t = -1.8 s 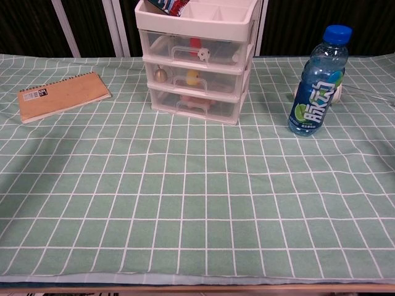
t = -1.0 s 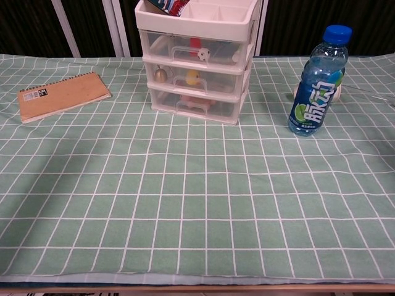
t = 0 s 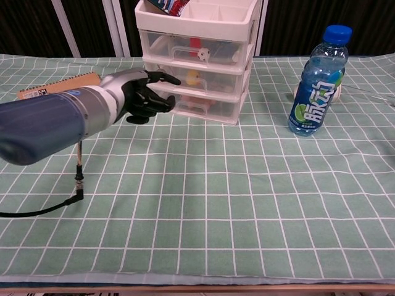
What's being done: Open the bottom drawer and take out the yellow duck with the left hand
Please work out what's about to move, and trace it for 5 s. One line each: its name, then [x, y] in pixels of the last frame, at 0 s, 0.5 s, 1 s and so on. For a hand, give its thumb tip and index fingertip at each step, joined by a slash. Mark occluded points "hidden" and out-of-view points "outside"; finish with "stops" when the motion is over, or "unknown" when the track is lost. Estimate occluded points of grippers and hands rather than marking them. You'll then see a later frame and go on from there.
left robot hand: [172, 97]/[180, 83] [191, 99]/[196, 89] [196, 97]/[201, 88] [201, 97]/[206, 90] [200, 100]/[207, 94] [189, 97]/[201, 92] [179, 87]/[192, 81] [179, 78]/[192, 71] [181, 78]/[194, 71] [181, 78]/[194, 72] [178, 78]/[190, 72]

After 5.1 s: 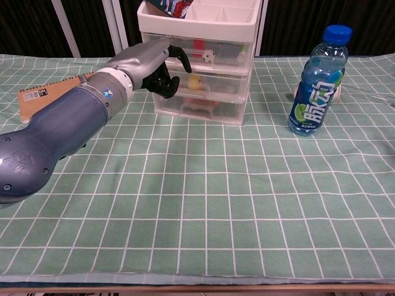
yellow duck: [195, 82] [188, 92] [183, 96] [177, 102] [172, 109] [172, 111] [172, 113] [172, 113] [172, 113] [174, 113] [176, 113]
clear plastic drawer: [199, 78] [196, 88] [191, 93] [185, 99] [178, 107] [177, 108] stops
yellow candy packet: hidden [225, 80] [222, 84] [217, 90] [214, 96] stops
left robot hand: [177, 78]/[189, 72] [171, 83]/[177, 89] [163, 86]/[169, 93] [152, 93]/[159, 100] [146, 104]/[153, 111] [155, 94]/[167, 84] [167, 88]/[185, 70] [161, 100]/[190, 87] [161, 106]/[193, 97] [162, 114]/[195, 109] [165, 115]/[187, 111]

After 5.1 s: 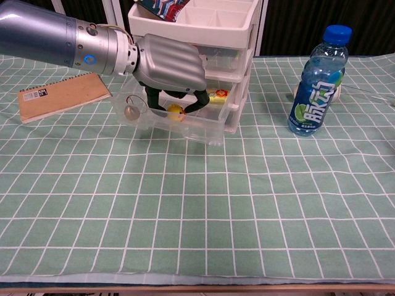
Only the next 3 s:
yellow duck: [176, 113] [183, 82] [151, 85] [77, 130] [60, 165] [69, 177] [70, 179]
left robot hand: [166, 115]/[185, 111] [173, 86]/[194, 78] [139, 90]/[161, 78] [65, 135]/[87, 123] [50, 171]/[69, 156] [54, 180]/[96, 156] [24, 146]/[72, 79]

